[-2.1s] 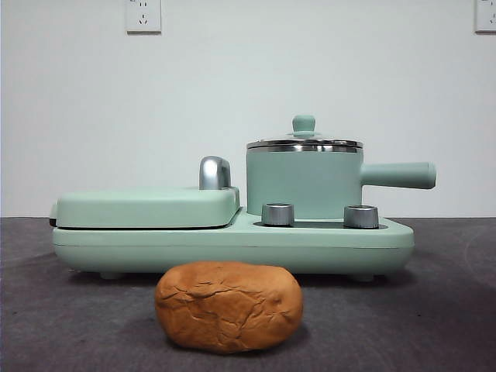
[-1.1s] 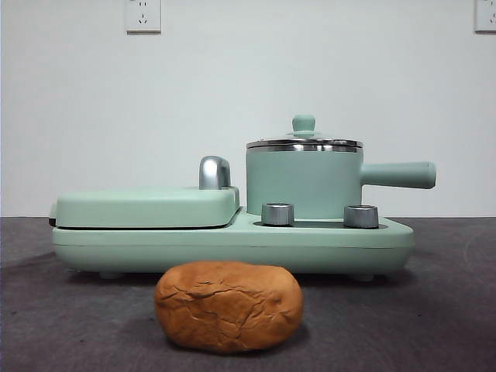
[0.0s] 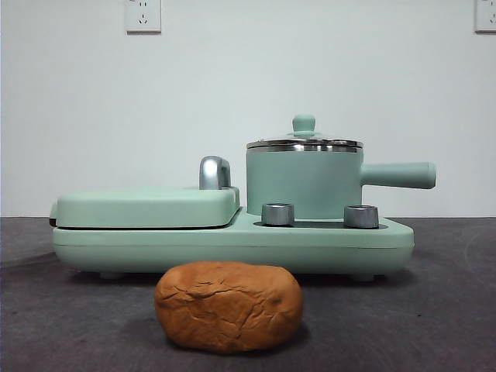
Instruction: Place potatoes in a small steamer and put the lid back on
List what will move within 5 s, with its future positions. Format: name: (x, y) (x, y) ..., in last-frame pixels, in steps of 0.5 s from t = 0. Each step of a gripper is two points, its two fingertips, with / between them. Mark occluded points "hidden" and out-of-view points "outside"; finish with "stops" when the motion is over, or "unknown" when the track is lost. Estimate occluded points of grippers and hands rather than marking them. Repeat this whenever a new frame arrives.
glass lid with green knob: (305, 137) (305, 137) (305, 137) (305, 137) (305, 137) (305, 137) (305, 137) (305, 137) (305, 136) (295, 120) (249, 69)
left gripper: outside outside (19, 30)/(48, 16) (93, 5)/(122, 0) (191, 54)/(222, 46) (255, 88)/(285, 81) (290, 107)/(320, 103) (297, 129)/(323, 126) (311, 128)/(318, 124) (301, 105)/(308, 102) (255, 48)/(263, 44)
right gripper: outside (476, 38)/(494, 45) (452, 31)/(470, 40) (449, 31)/(469, 40) (449, 30)/(468, 39) (449, 30)/(468, 39) (449, 30)/(468, 39) (449, 30)/(468, 39) (449, 30)/(468, 39) (449, 30)/(468, 39) (442, 29)/(461, 40)

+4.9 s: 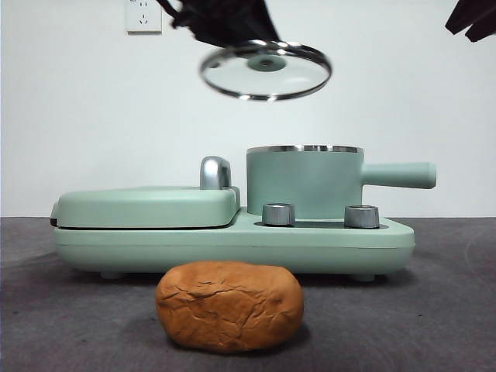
brown potato: (229, 307) (229, 307) (229, 307) (229, 307) (228, 308) (238, 284) (298, 153) (339, 100) (313, 126) hidden hidden
glass lid with green knob: (266, 69) (182, 70) (86, 81) (49, 69) (45, 64) (46, 63) (48, 61) (51, 58) stops
left gripper: (271, 48)/(279, 44) (189, 49)/(202, 43) (97, 62)/(112, 56) (60, 49)/(75, 43) (56, 44)/(72, 38) (57, 43)/(72, 37) (59, 41)/(74, 35) (62, 38)/(77, 32) stops
right gripper: (449, 30)/(468, 39) (415, 25)/(433, 44) (350, 73)/(358, 93) (268, 175)/(279, 177) (237, 268)/(252, 256) (243, 296)/(263, 278) (291, 153)/(323, 147) (326, 95)/(366, 92) (301, 124)/(335, 120) (296, 164)/(319, 159) (309, 58)/(340, 64)

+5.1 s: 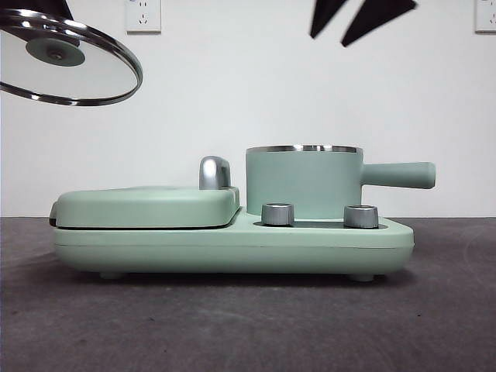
glass lid with green knob: (53, 57) (66, 56) (159, 68) (258, 107) (294, 122) (303, 134) (305, 137) stops
left gripper: (64, 36)/(79, 29) (76, 33)/(91, 29) (164, 47)/(177, 41) (264, 93)/(273, 88) (300, 110)/(307, 106) (308, 123)/(315, 119) (302, 126)/(316, 124) (253, 102)/(282, 96) outside outside outside
right gripper: (312, 36)/(344, 45) (420, 118)/(456, 119) (484, 94)/(494, 96) (487, 93)/(494, 95) (487, 93)/(494, 95) (487, 93)/(494, 95) (487, 93)/(494, 95) (486, 93)/(494, 95) (487, 96)/(494, 97) (489, 99)/(494, 101) (494, 98)/(494, 99)

